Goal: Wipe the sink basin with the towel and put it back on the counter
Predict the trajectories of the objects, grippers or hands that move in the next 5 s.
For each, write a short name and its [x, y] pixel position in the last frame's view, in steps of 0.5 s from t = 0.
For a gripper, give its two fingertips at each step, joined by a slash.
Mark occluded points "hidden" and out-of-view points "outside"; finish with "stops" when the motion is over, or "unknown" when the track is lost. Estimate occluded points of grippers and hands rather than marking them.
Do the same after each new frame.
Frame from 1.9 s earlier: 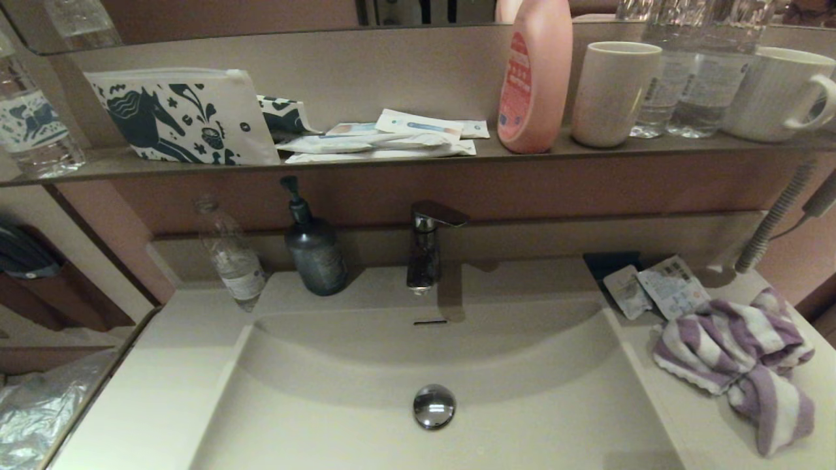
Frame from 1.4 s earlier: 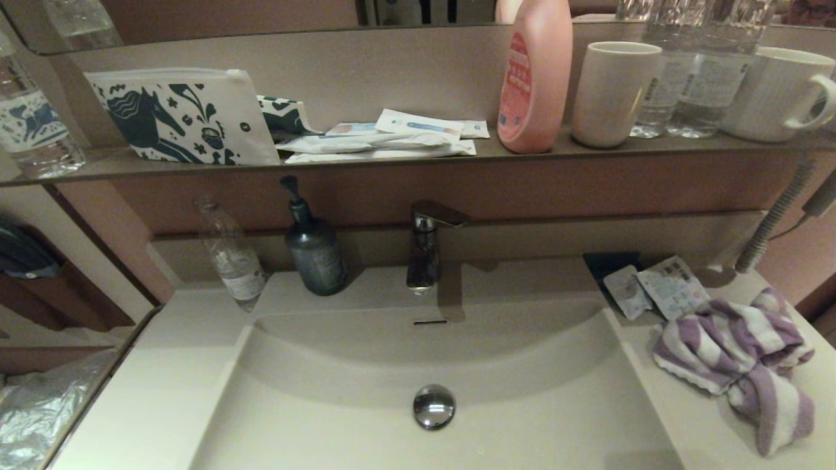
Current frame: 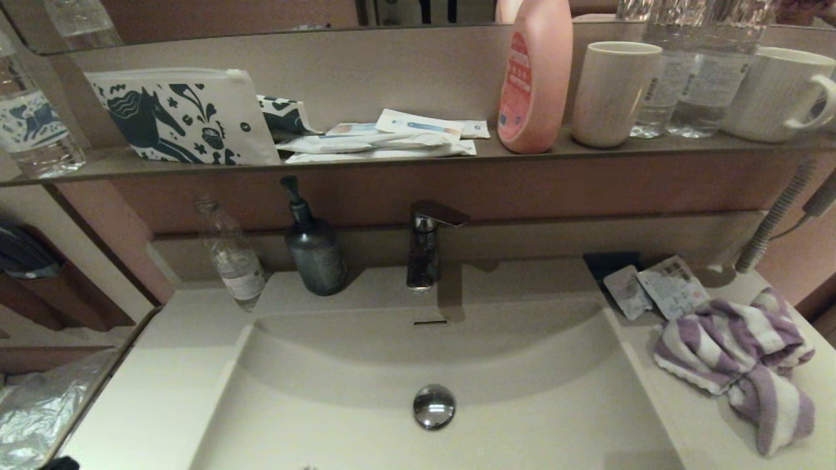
robot's left gripper: [65, 468]/[66, 468] [153, 328]/[154, 329] [258, 305]/[259, 305] [343, 258]/[344, 258] [392, 244]/[393, 244] [423, 260]/[424, 261] [438, 242]/[439, 243] [444, 224]/[445, 225] [453, 207]/[454, 207] [449, 229]/[450, 230] [426, 210]/[427, 211]

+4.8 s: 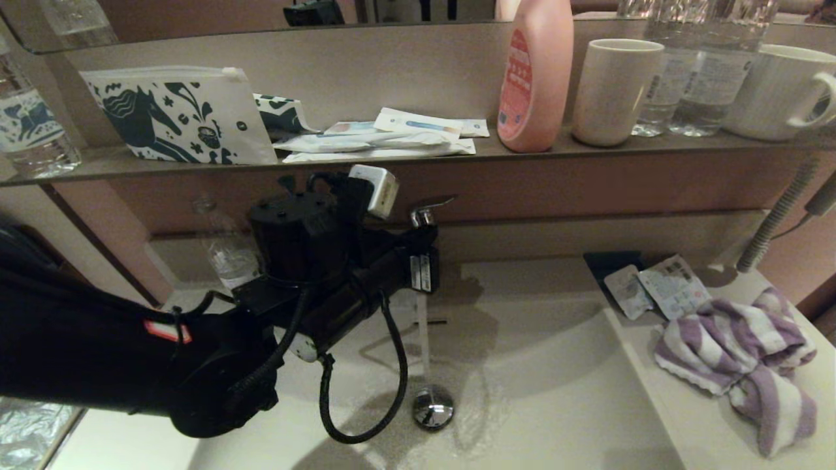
robot's left gripper: [433, 230]/[434, 231] [427, 188]/[428, 188] [440, 188]/[441, 188] [458, 212]/[459, 212] [464, 227]/[465, 227] [428, 269]/[429, 270] [332, 331]/[334, 331] [109, 276]/[111, 277] outside outside outside

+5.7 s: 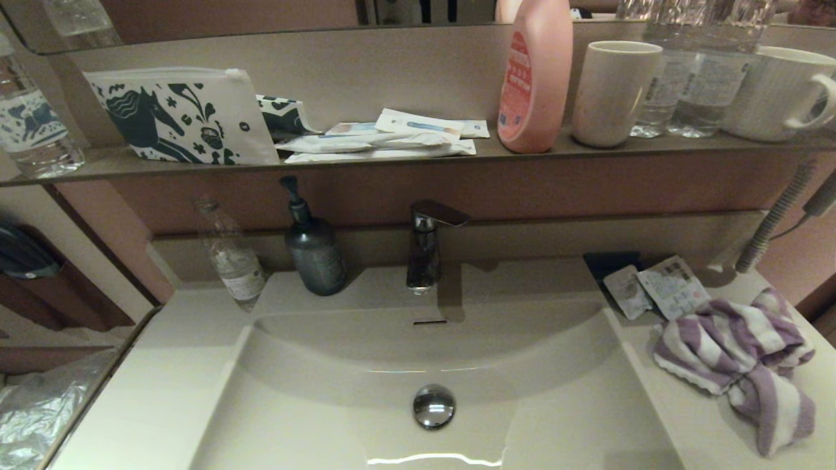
purple and white striped towel: [739, 360] [739, 360] [739, 360] [736, 361] [734, 362] [733, 356] [733, 316] [695, 258] [629, 273] [565, 366] [530, 414]
robot's right gripper: outside outside [775, 364]/outside [706, 336]/[769, 329] [698, 348]/[739, 343] [745, 347]/[748, 347] [776, 276]/[780, 276] [753, 222]/[757, 223] [676, 189]/[678, 192] [585, 356]/[589, 356] [549, 427]/[553, 427]

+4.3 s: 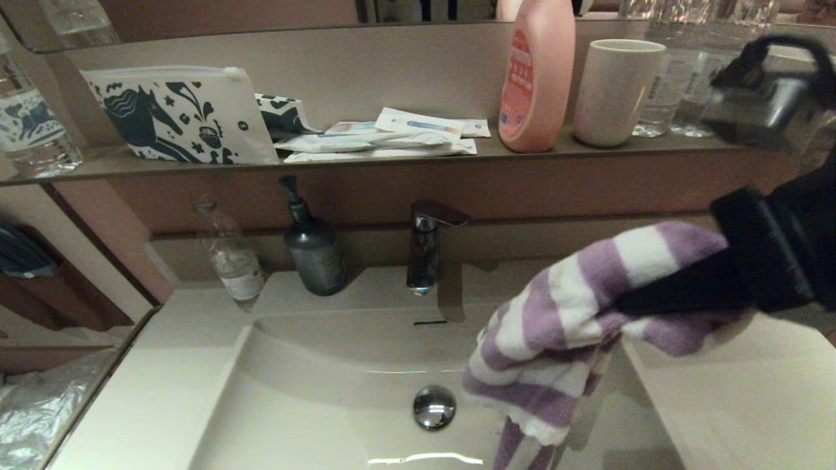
purple and white striped towel: [588, 333] [539, 403] [522, 423] [503, 432] [489, 435] [468, 436] [425, 428] [413, 415] [418, 402] [443, 393] [475, 394]
robot's right gripper: [616, 293]/[620, 294] [550, 397]/[554, 397] [550, 449]/[554, 449] [538, 458]/[542, 458] outside outside outside [313, 422]/[316, 421] [336, 382]/[338, 381] [383, 364]/[385, 364] [434, 369]/[436, 368]

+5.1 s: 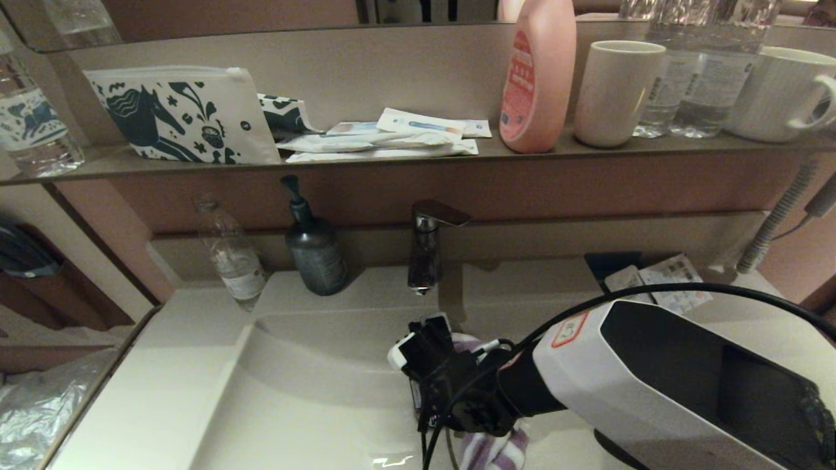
purple and white striped towel: [479, 394] [517, 397] [559, 397] [599, 417] [575, 444] [507, 446] [438, 441] [397, 435] [406, 418] [453, 407] [510, 420]
robot's right gripper: [442, 369]/[444, 369] [498, 373]/[500, 372] [546, 377]/[549, 376] [592, 428]/[595, 427] outside outside outside outside [333, 405]/[336, 404] [401, 375]/[404, 374] [474, 389]/[476, 388]

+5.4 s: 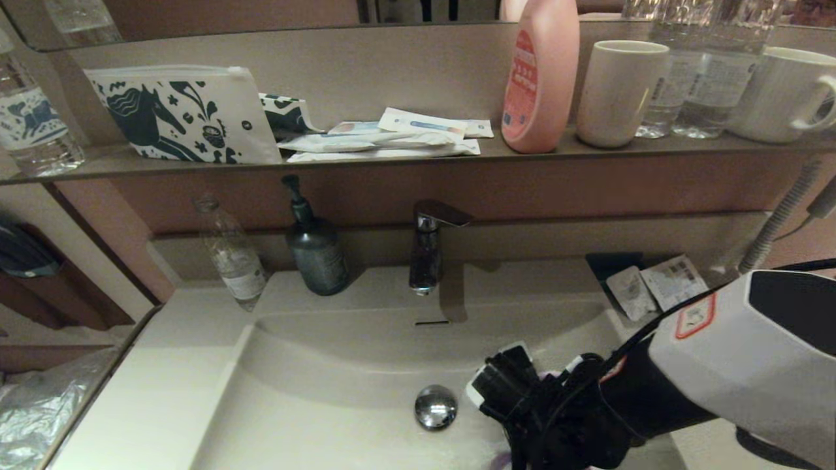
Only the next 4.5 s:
purple and white striped towel: [555, 431] [563, 395] [571, 360] [544, 343] [512, 328] [517, 326] [545, 326] [574, 326] [576, 332] [546, 330]
robot's right gripper: [545, 418]/[548, 417] [606, 400]/[609, 399] [559, 285]/[562, 285] [474, 225]/[477, 226] [454, 264]/[456, 264] [471, 278]/[473, 278] [511, 281]/[513, 281] [551, 286]/[554, 287] [539, 286]/[542, 286] [469, 295]/[472, 295]

